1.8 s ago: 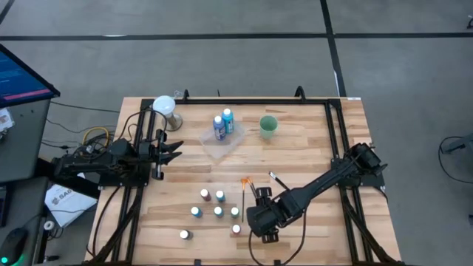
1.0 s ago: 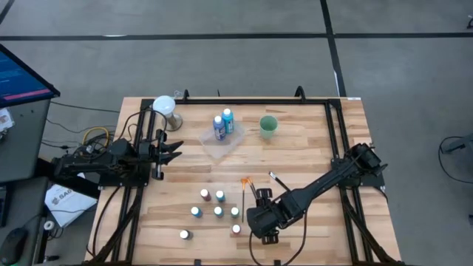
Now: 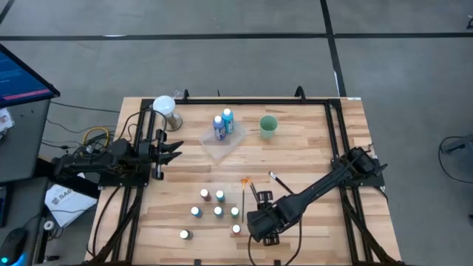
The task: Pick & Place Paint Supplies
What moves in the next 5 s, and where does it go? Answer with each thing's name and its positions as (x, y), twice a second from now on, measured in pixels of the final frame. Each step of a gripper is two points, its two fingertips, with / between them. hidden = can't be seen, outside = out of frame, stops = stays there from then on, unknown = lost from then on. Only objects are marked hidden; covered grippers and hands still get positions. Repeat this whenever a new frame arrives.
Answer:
robot's right gripper: (260, 223)/(259, 215) (258, 225)/(257, 215) (256, 225)/(254, 214) (254, 220)/(254, 214) (252, 192)/(252, 186) (241, 135)/(244, 130) (236, 130)/(239, 126) stops

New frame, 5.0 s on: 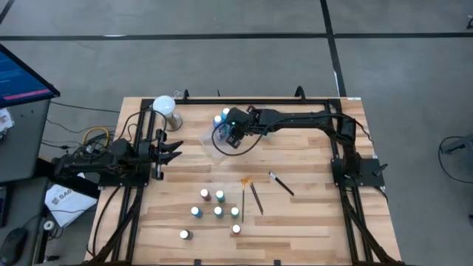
robot's right gripper: (233, 129)/(236, 124) (233, 128)/(236, 124) (233, 128)/(236, 123) (234, 131)/(238, 124) (234, 169)/(236, 160) (227, 210)/(229, 199) (230, 213)/(232, 202) (232, 217)/(233, 206) (238, 214)/(239, 203) stops

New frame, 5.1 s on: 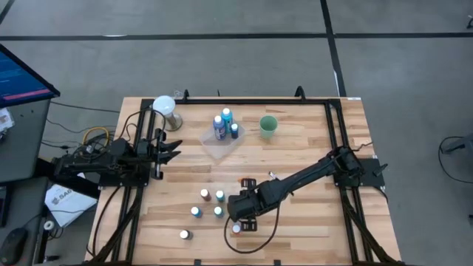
robot's right gripper: (241, 211)/(241, 203) (240, 200)/(240, 195) (238, 134)/(241, 129) (238, 131)/(240, 126) (234, 132)/(237, 128) stops

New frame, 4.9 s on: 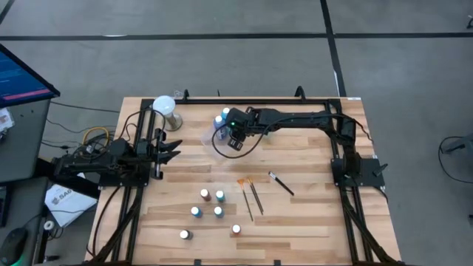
small red paint bottle: (236, 231) (236, 231) (236, 231) (236, 231) (236, 231) hidden hidden hidden (225, 171) hidden hidden
robot's right gripper: (234, 132)/(237, 126) (234, 131)/(238, 125) (235, 134)/(240, 126) (226, 187)/(227, 177) (226, 236)/(223, 220) (234, 237)/(232, 222) (234, 234)/(233, 222) (234, 231)/(234, 225) (230, 186)/(230, 180) (221, 138)/(224, 133) (222, 140)/(225, 135)

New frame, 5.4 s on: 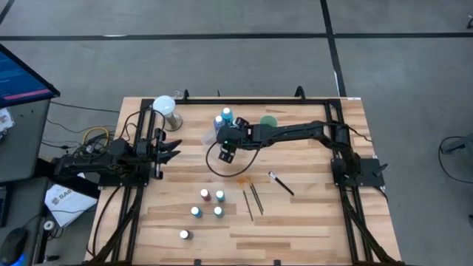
robot's left gripper: (180, 151)/(180, 151) (179, 151)/(179, 151) (180, 151)/(179, 151) (179, 151)/(179, 151) (179, 151)/(179, 151) (179, 151)/(179, 151) (180, 151)/(180, 151) (184, 153)/(184, 153) (186, 154)/(186, 154) (170, 145)/(170, 145) (169, 144)/(169, 144)
robot's right gripper: (224, 140)/(226, 135) (225, 138)/(227, 133) (225, 138)/(228, 133) (227, 139)/(230, 133) (225, 137)/(230, 128) (222, 161)/(224, 151) (212, 205)/(213, 194) (215, 200)/(215, 187) (216, 201)/(217, 187) (213, 199)/(215, 186) (213, 195)/(215, 182)

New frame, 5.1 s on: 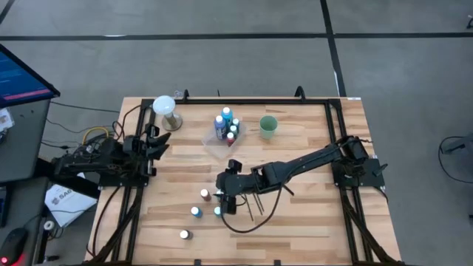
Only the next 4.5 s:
small teal paint bottle: (220, 197) hidden hidden hidden hidden hidden (219, 151) (218, 138) (222, 134) (225, 138)
robot's left gripper: (169, 144)/(169, 144) (169, 146)/(169, 146) (169, 148)/(169, 148) (177, 153)/(177, 153) (180, 156)/(180, 156) (184, 161)/(184, 161) stops
robot's right gripper: (214, 195)/(217, 182) (213, 199)/(215, 187) (216, 200)/(218, 188) (217, 198)/(219, 187) (220, 194)/(221, 189) (223, 187)/(224, 181) (219, 157)/(221, 152) (217, 133)/(220, 129) (221, 136)/(224, 131) (222, 139)/(225, 135)

